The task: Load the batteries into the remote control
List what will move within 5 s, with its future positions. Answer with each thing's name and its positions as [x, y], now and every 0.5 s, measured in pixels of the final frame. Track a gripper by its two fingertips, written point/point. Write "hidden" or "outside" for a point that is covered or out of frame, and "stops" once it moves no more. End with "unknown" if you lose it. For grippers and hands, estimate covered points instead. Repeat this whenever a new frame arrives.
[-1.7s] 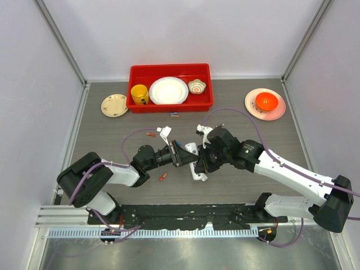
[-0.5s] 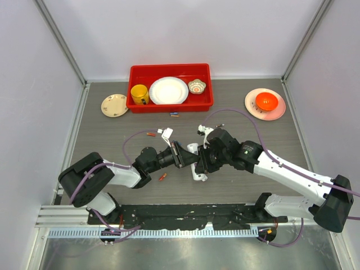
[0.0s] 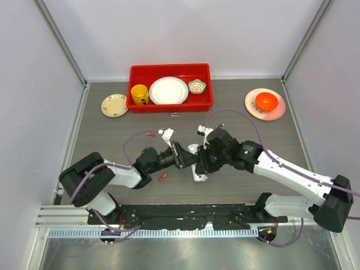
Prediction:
white remote control: [196, 163] [198, 161] [199, 160] [200, 159] [199, 157] [198, 150] stops
robot's left gripper: [201, 158]/[202, 158] [202, 156]/[203, 156] [203, 156]/[204, 155] [205, 156]/[206, 155] [202, 151]/[203, 150] [202, 145]/[202, 144] stops
robot's right gripper: [197, 171]/[199, 170] [199, 169]/[202, 167] [198, 168]/[204, 166] [198, 163]/[205, 160] [204, 157]/[213, 153] [198, 151]/[208, 149] [197, 155]/[203, 154] [196, 157]/[200, 157] stops

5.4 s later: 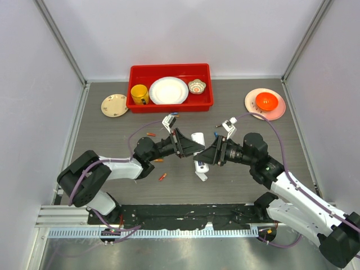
white remote control: [200, 152] [191, 148] [180, 153] [170, 160] [166, 161] [168, 164] [168, 165] stops
blue battery: [216, 136] [216, 136] [216, 136] [216, 136] [216, 136] hidden hidden hidden [197, 150] [206, 152] hidden
purple battery: [200, 160] [191, 155] [180, 161] [171, 167] [167, 168] [169, 171] stops
robot's left gripper: [204, 147]/[204, 146] [195, 143]/[195, 142] [183, 148]/[183, 147] [172, 153]/[172, 153] [168, 155]/[168, 154] [171, 158]/[171, 158] [171, 159]/[171, 159] stops
robot's right gripper: [194, 157]/[199, 157] [206, 142]/[217, 140] [217, 143]/[231, 143] [215, 128]/[223, 128] [212, 134]/[221, 133] [213, 137]/[219, 136] [215, 137]/[216, 137] [209, 137]/[210, 137] [198, 151]/[198, 151] [206, 150]/[207, 150] [206, 134]/[207, 134]

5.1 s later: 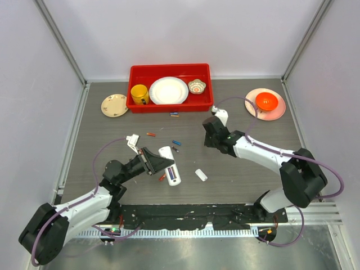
robot's right gripper: [208, 140]/[209, 140] [213, 151]/[214, 151] [211, 150]/[213, 155] [205, 145]/[213, 154] [205, 152]/[220, 150] [205, 154]/[220, 148] [206, 155]/[219, 149] [205, 155]/[216, 150] [206, 154]/[214, 151] [212, 147]/[218, 153] [214, 149]/[219, 157]

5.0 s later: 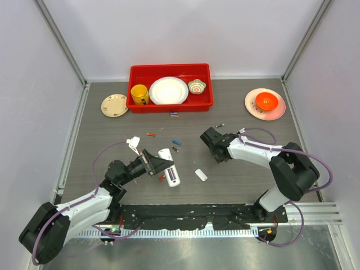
white remote control: [169, 168] [169, 167] [168, 167] [169, 167] [169, 168] [169, 168] [169, 168] [169, 169] [173, 167] [183, 163] [186, 163]
blue battery: hidden hidden [214, 154] [214, 154] [214, 154] [215, 154] [215, 154] [213, 154] [209, 155] [200, 159] [193, 167]
purple battery: [170, 175] [170, 174] [169, 174] [170, 175] [170, 175] [170, 175] [170, 176] [170, 176] [174, 174] [184, 169] [187, 168]
robot's left gripper: [172, 162]/[173, 161] [172, 161]/[173, 161] [172, 161]/[172, 161] [172, 162]/[173, 162] [172, 162]/[172, 162] [172, 162]/[173, 162] [172, 162]/[173, 162] [172, 162]/[173, 162] [175, 163]/[176, 163] [187, 158]/[188, 157] [190, 157]/[190, 156]
robot's right gripper: [214, 148]/[219, 156] [213, 149]/[219, 158] [208, 143]/[220, 152] [208, 146]/[214, 143] [209, 148]/[214, 145] [211, 154]/[216, 151] [211, 153]/[215, 152] [211, 153]/[213, 152] [212, 152]/[214, 152] [197, 156]/[199, 155] [190, 158]/[193, 157]

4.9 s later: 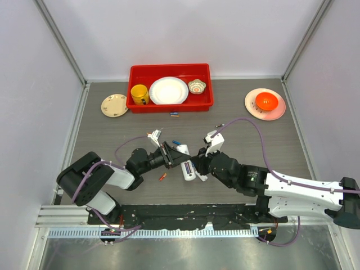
white remote control: [186, 163] [187, 163] [187, 162] [187, 163] [187, 163] [187, 162] [188, 161] [189, 159] [189, 158] [188, 155] [188, 155]
robot's left gripper: [189, 158]/[190, 156] [190, 158]/[191, 156] [191, 157]/[191, 156] [191, 157]/[192, 156] [191, 157]/[192, 156] [191, 157]/[192, 156] [192, 156]/[193, 155] [193, 155]/[194, 155] [193, 152]/[193, 152] [192, 149]/[192, 149] [192, 149]/[192, 148]
robot's right gripper: [191, 158]/[194, 157] [189, 158]/[191, 157] [188, 160]/[190, 159] [188, 164]/[190, 163] [189, 165]/[191, 164] [188, 166]/[193, 164] [190, 165]/[198, 162] [188, 161]/[201, 156] [192, 156]/[206, 154] [189, 152]/[198, 153] [188, 155]/[196, 157]

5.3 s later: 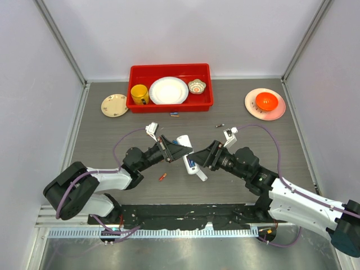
robot's right gripper: [189, 155]/[195, 157] [190, 153]/[195, 156] [190, 154]/[194, 156] [189, 154]/[192, 156] [189, 154]/[191, 156] [188, 155]/[190, 156] [188, 154]/[190, 155] [189, 154]/[191, 154] [189, 151]/[192, 150] [187, 155]/[191, 155] [188, 157]/[193, 157]

